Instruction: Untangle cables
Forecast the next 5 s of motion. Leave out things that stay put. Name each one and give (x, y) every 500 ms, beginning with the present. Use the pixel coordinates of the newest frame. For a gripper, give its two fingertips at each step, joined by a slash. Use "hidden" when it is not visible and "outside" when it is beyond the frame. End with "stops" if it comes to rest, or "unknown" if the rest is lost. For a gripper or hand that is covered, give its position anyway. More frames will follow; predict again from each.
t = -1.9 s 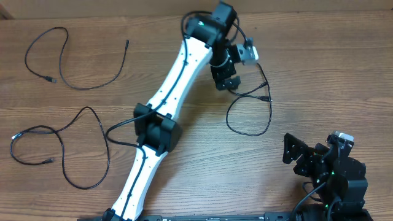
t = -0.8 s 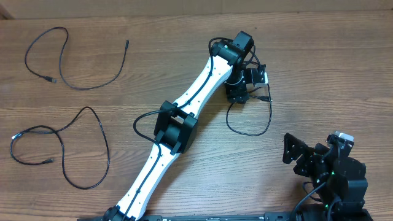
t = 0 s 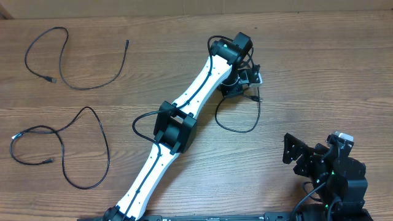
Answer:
black double-looped cable: (230, 98) (201, 91) (162, 83) (123, 80) (86, 84) (83, 81) (112, 71) (116, 70) stops
black S-shaped cable: (74, 60) (74, 60) (74, 60) (68, 61) (50, 68) (40, 71) stops
robot's left gripper: (233, 95)/(233, 95) (197, 87)/(197, 87) (153, 82)/(153, 82) (113, 82)/(113, 82) (74, 94)/(74, 94) (73, 93)/(73, 93) (120, 74)/(120, 74) (111, 77)/(130, 76) (105, 65)/(132, 63) (102, 47)/(137, 49) (156, 87)/(189, 95)
robot's right gripper: (288, 136)/(316, 144) (288, 136)/(316, 144) (288, 136)/(316, 144) (288, 136)/(316, 144) (288, 136)/(316, 144) (288, 136)/(316, 144) (288, 136)/(316, 144) (288, 136)/(316, 144) (287, 135)/(315, 143) (287, 130)/(316, 137) (284, 111)/(316, 118)

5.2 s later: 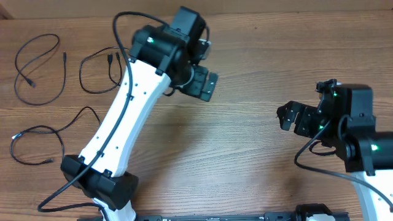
robot's left gripper: (178, 83)/(211, 92) (183, 83)/(216, 92) (183, 83)/(217, 92) (183, 83)/(217, 92) (183, 83)/(216, 92) (182, 74)/(216, 83) (181, 42)/(220, 55) (177, 38)/(216, 54) (137, 74)/(174, 88) (115, 109)/(151, 117) (110, 125)/(142, 126)

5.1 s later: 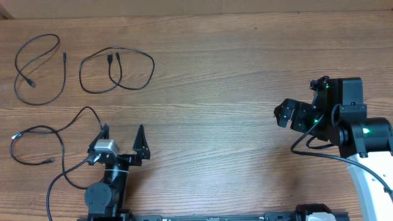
robot's right gripper: (277, 111)/(309, 119) (277, 111)/(308, 119) (277, 111)/(309, 119) (277, 111)/(308, 119) (279, 105)/(310, 111) (279, 94)/(310, 91) (276, 117)/(306, 110) (275, 125)/(308, 116) (275, 127)/(308, 120) stops

